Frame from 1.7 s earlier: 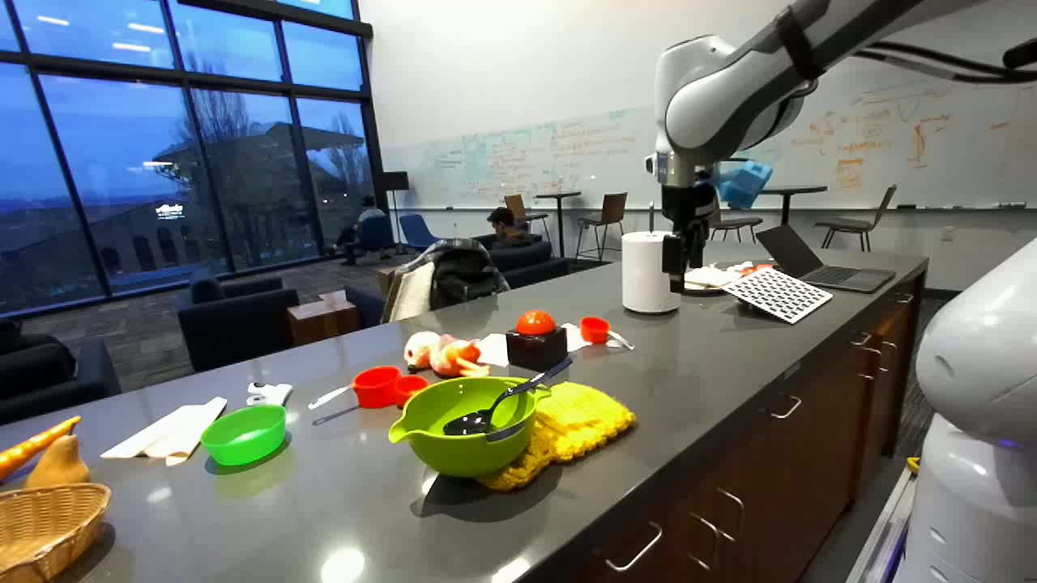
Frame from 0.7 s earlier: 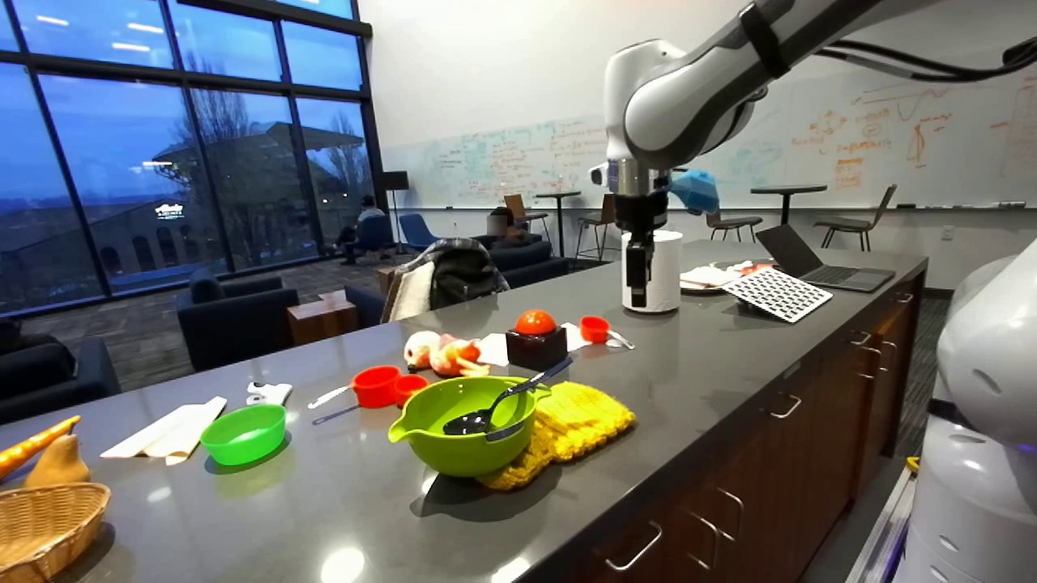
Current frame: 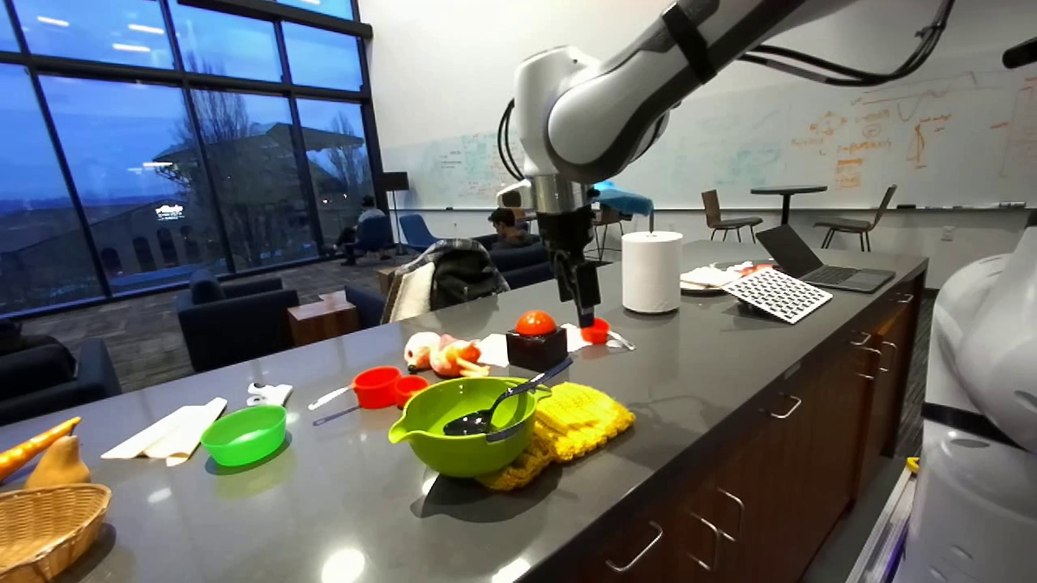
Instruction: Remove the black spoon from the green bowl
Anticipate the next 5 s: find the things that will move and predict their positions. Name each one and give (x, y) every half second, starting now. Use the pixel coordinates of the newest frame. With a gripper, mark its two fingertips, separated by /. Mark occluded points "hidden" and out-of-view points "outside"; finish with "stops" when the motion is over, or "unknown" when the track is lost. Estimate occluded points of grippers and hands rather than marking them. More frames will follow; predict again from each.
gripper: (566, 301)/(586, 326) (561, 307)/(583, 331) (561, 313)/(583, 336) (553, 335)/(576, 357) (499, 348)/(514, 370) (501, 374)/(500, 399) (500, 352)/(493, 376) (500, 352)/(493, 376) (498, 356)/(490, 380) (498, 376)/(486, 402) (528, 362)/(526, 385)

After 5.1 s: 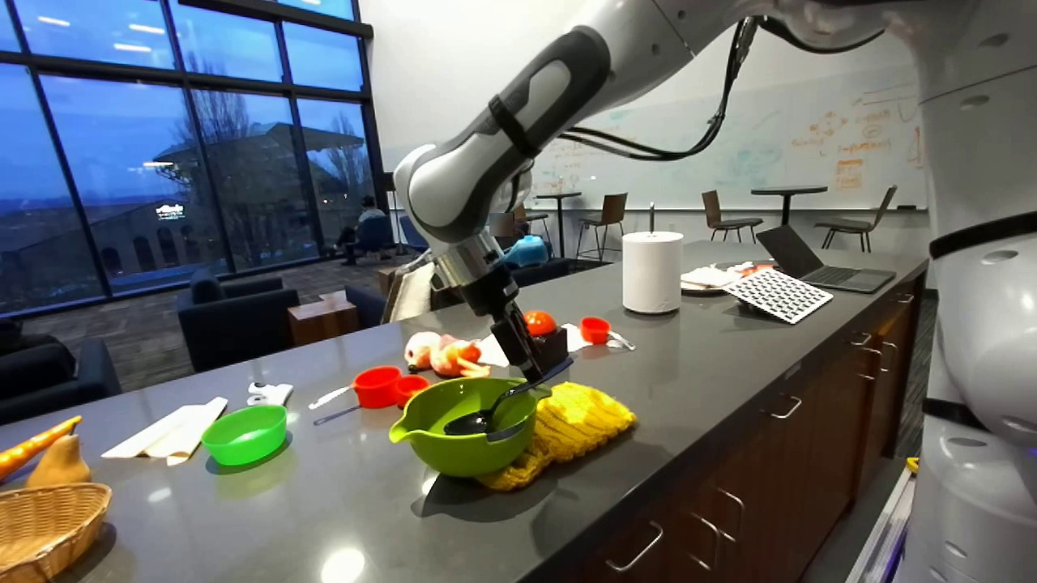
black spoon: (499, 403) (499, 403) (499, 403) (494, 396) (489, 388) (484, 379) (471, 350) (471, 333) (506, 342) (540, 342) (545, 340)
gripper: (534, 358)/(536, 379) (546, 356)/(554, 375) (550, 368)/(558, 389) (553, 377)/(556, 386) (550, 377)/(550, 378) (554, 362)/(554, 363) (535, 349)/(535, 350) (526, 356)/(525, 357) (548, 385)/(547, 385) (580, 395)/(579, 396) (568, 390)/(567, 390)

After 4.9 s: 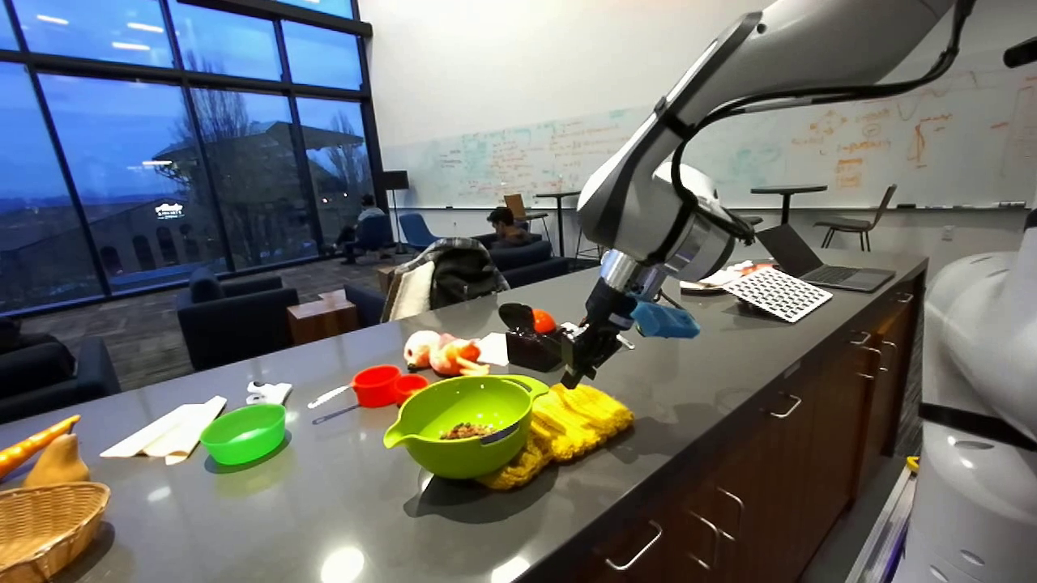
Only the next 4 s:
black spoon: (540, 330) (562, 367) (567, 405) (563, 426) stops
gripper: (567, 388)/(566, 389) (577, 403)/(576, 403) (589, 455)/(588, 455) (583, 459)/(576, 458) (573, 458)/(549, 468) (575, 459)/(544, 488) (626, 396)/(599, 431) (606, 303)/(576, 335) (581, 265)/(545, 289)

